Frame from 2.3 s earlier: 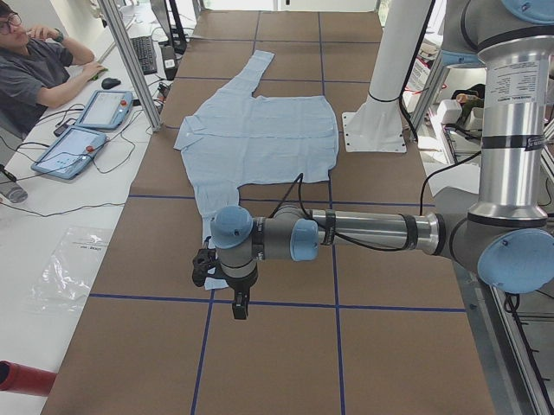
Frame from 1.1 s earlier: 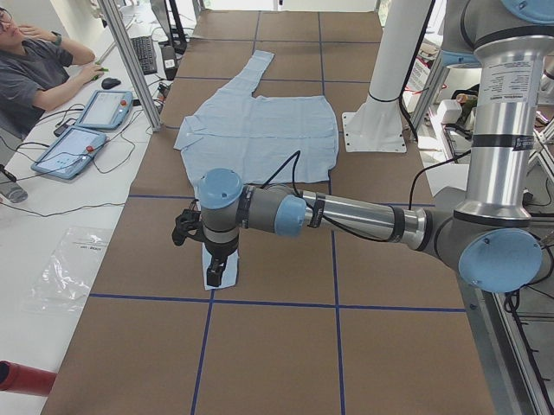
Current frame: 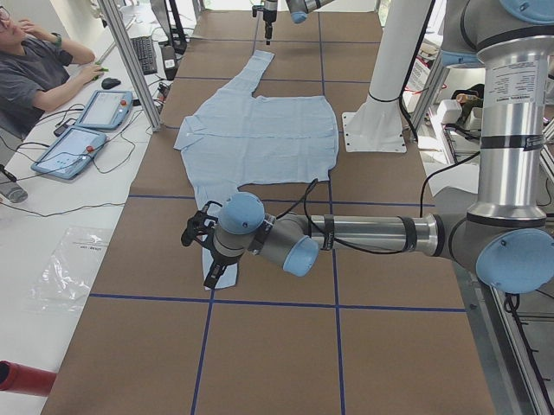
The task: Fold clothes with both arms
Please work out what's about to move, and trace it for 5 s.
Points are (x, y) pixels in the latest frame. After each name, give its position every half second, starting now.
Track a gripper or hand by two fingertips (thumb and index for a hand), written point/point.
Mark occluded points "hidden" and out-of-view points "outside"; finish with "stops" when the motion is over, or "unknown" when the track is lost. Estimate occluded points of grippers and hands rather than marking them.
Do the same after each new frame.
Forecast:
robot's right gripper: (269, 45)/(268, 39) (269, 52)/(268, 45) (269, 56)/(268, 50) (269, 58)/(269, 53) (268, 54)/(268, 54) (261, 49)/(261, 48) (244, 67)/(244, 67) (232, 90)/(232, 90) (232, 115)/(232, 115) (236, 130)/(236, 128) (239, 138)/(236, 131)

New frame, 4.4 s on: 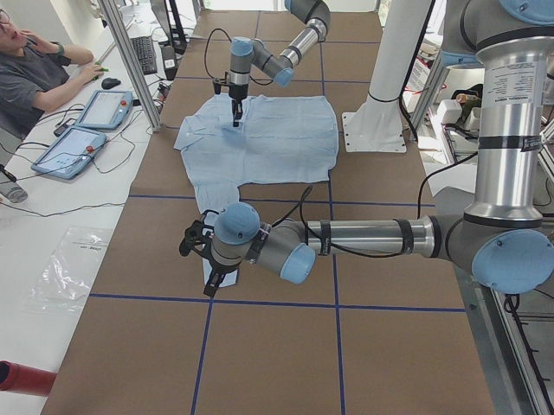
hand on the left: (26, 41)/(19, 33) (26, 40)/(19, 32) (26, 39)/(19, 31) (33, 22)/(30, 13) (36, 11)/(35, 3) (30, 16)/(28, 8) (25, 21)/(20, 13) (22, 28)/(17, 20) (22, 37)/(17, 28) stops
robot's left gripper: (212, 288)/(227, 260) (210, 288)/(224, 260) (208, 288)/(222, 260) (207, 289)/(221, 260) (208, 290)/(221, 261) (208, 291)/(221, 262) (208, 294)/(222, 265) (208, 299)/(221, 270) (203, 299)/(213, 269) (216, 292)/(219, 265) (232, 288)/(230, 264)
robot's right gripper: (236, 127)/(236, 126) (239, 138)/(236, 131) (240, 139)/(238, 129) (238, 141)/(239, 130) (237, 147)/(238, 134) (240, 151)/(241, 138) (240, 158)/(239, 147) (241, 161)/(239, 151) (243, 150)/(243, 138) (242, 119)/(242, 104) (248, 88)/(246, 74)

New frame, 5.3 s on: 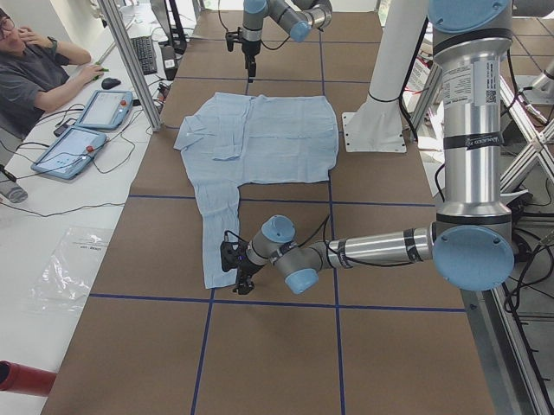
robot's left gripper: (235, 290)/(233, 268) (231, 288)/(230, 271) (228, 288)/(227, 274) (227, 286)/(226, 275) (226, 280)/(226, 278) (227, 282)/(226, 277) (227, 286)/(227, 274) (227, 285)/(227, 275) (227, 282)/(227, 278) (225, 268)/(225, 268) (223, 227)/(223, 227)
robot's right gripper: (251, 83)/(248, 70) (251, 84)/(249, 72) (252, 84)/(249, 72) (252, 84)/(249, 72) (252, 84)/(249, 72) (252, 84)/(249, 72) (252, 84)/(249, 72) (252, 84)/(249, 72) (251, 84)/(249, 72) (252, 82)/(249, 70) (255, 68)/(253, 57)

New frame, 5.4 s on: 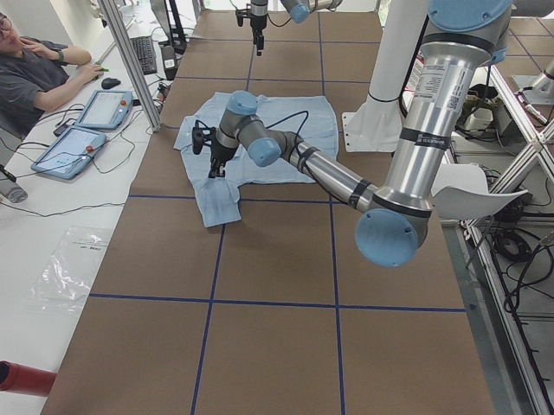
hand on the left: (24, 48)/(18, 40) (26, 45)/(20, 37) (29, 42)/(23, 34) (29, 32)/(23, 27) (29, 22)/(22, 19) (25, 19)/(19, 14) (22, 16)/(16, 9) (21, 25)/(15, 16) (24, 41)/(18, 32) (26, 45)/(20, 36) (27, 45)/(21, 35)
robot's left gripper: (212, 179)/(212, 179) (208, 122)/(208, 122) (212, 91)/(212, 91) (221, 91)/(221, 91) (238, 95)/(238, 95) (247, 106)/(247, 106) (256, 109)/(250, 97) (265, 122)/(259, 106) (277, 140)/(273, 123) (280, 145)/(277, 127) (281, 146)/(278, 129)
robot's right gripper: (259, 56)/(256, 46) (264, 46)/(260, 36) (265, 45)/(262, 36) (266, 46)/(262, 36) (265, 46)/(261, 37) (265, 46)/(261, 37) (264, 46)/(261, 37) (270, 59)/(267, 50) (288, 81)/(287, 72) (306, 97)/(305, 87) (316, 101)/(315, 91)

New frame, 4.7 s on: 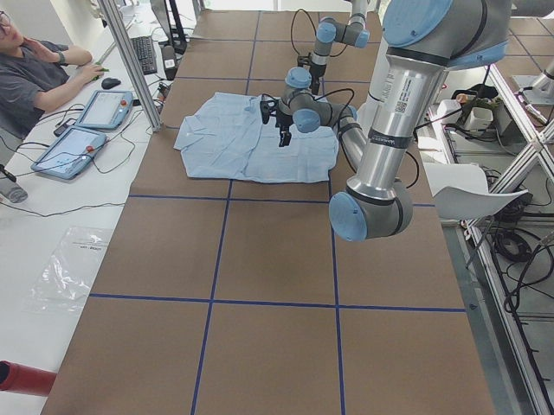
hand on the left: (27, 47)/(21, 38) (27, 44)/(22, 33) (28, 43)/(22, 31) (29, 42)/(23, 29) (29, 41)/(22, 28) stops
robot's left gripper: (281, 146)/(277, 128) (281, 146)/(278, 128) (281, 146)/(278, 129) (281, 146)/(278, 129) (281, 147)/(278, 129) (282, 151)/(278, 134) (298, 166)/(293, 148) (320, 175)/(314, 157) (324, 179)/(318, 162) (324, 183)/(318, 168) (323, 180)/(320, 171)
robot's right gripper: (312, 100)/(311, 89) (317, 102)/(316, 91) (320, 102)/(318, 94) stops

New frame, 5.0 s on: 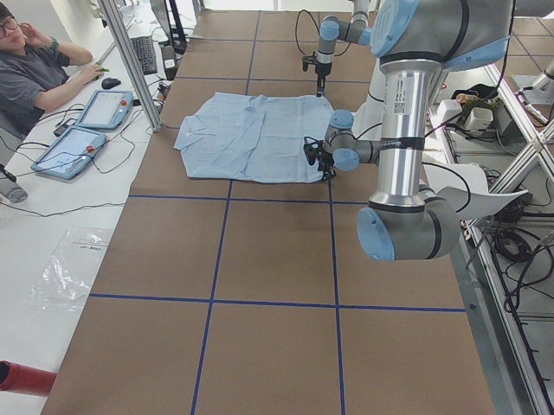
light blue shirt: (257, 140) (257, 140) (257, 140) (257, 138) (260, 136) (264, 135) (265, 135) (265, 135) (258, 137) (249, 139) (241, 140)
robot's left gripper: (323, 180)/(320, 171) (323, 178)/(319, 169) (322, 173)/(321, 172) (323, 164)/(323, 164) (330, 152)/(330, 152) (340, 145)/(340, 145) (341, 146)/(341, 146) (339, 148)/(339, 148) (324, 135)/(324, 135) (298, 133)/(298, 133) (264, 138)/(264, 138)
robot's right gripper: (319, 97)/(319, 97) (318, 97)/(318, 97) (318, 97)/(318, 97) (312, 95)/(312, 95) (312, 83)/(312, 83) (318, 73)/(318, 73) (314, 69)/(314, 69) (309, 66)/(309, 66) (301, 68)/(301, 68) (277, 69)/(277, 69) (252, 70)/(252, 70)

